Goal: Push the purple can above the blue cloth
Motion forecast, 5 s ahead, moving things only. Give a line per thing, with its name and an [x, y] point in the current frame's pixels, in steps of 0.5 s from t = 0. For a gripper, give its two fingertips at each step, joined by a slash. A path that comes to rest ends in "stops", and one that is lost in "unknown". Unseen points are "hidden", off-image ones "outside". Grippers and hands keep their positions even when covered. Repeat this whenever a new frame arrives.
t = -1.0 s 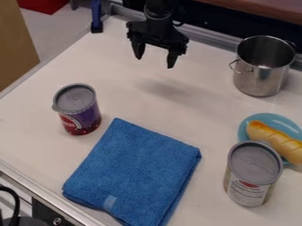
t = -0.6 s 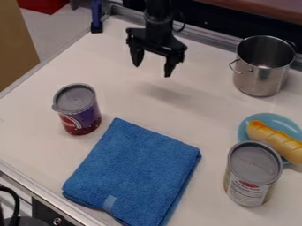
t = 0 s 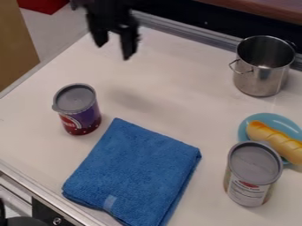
purple can: [77, 109] [77, 109] [77, 109] [77, 109] [77, 109] [94, 103] [115, 90] [144, 90] [174, 92] [189, 92] [204, 92]
black robot gripper: [100, 46]/[126, 59] [36, 64]/[55, 79] [7, 76]/[23, 96] [18, 103]/[33, 127] [45, 111]/[59, 135] [62, 101]/[80, 122] [84, 88]/[105, 108] [114, 89]/[134, 109] [140, 89]/[161, 107] [143, 86]/[165, 103] [146, 84]/[168, 100]

